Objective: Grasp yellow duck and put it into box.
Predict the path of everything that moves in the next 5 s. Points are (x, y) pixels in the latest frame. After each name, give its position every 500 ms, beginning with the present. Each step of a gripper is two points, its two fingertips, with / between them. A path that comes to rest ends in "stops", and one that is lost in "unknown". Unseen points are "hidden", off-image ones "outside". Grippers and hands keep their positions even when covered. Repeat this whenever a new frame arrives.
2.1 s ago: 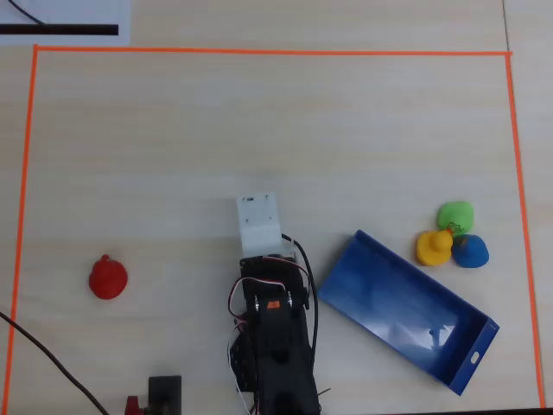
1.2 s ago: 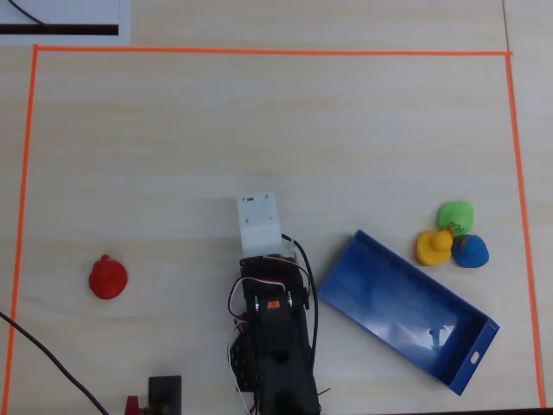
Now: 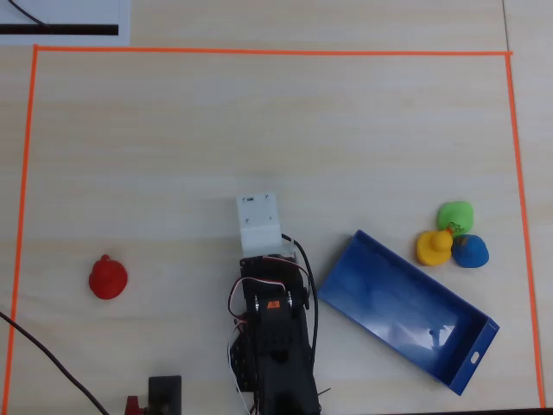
blue rubber duck: (470, 251) (470, 251) (470, 251) (470, 251) (470, 251) (470, 251) hidden hidden (470, 251) (481, 251) hidden
gripper: (268, 258)/(268, 258) (266, 258)/(266, 258) (263, 235)/(263, 235) (353, 132)/(330, 112) (495, 227)/(485, 191) (464, 287)/(445, 239) (455, 268)/(428, 225) (453, 275)/(426, 235) (457, 279)/(430, 239) (458, 268)/(448, 256) (456, 271)/(453, 266)

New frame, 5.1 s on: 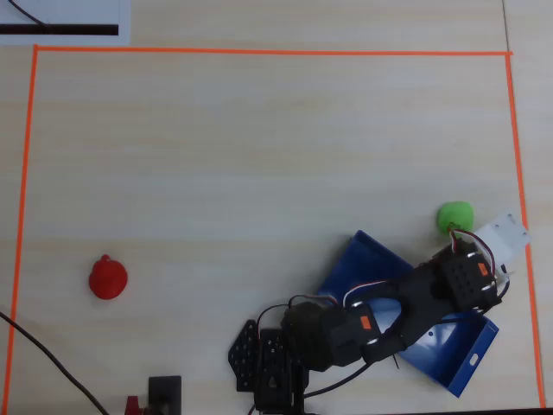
yellow rubber duck: hidden hidden hidden (425, 318) hidden hidden (404, 343) stops
gripper: (452, 273)/(448, 268) (415, 257)/(411, 252) (428, 293)/(425, 287) (413, 335)/(411, 329) (415, 324)/(406, 300) (432, 321)/(428, 298) (379, 227)/(379, 227) (274, 253)/(274, 253) (269, 258)/(269, 258) (268, 258)/(264, 259) (268, 258)/(264, 259)

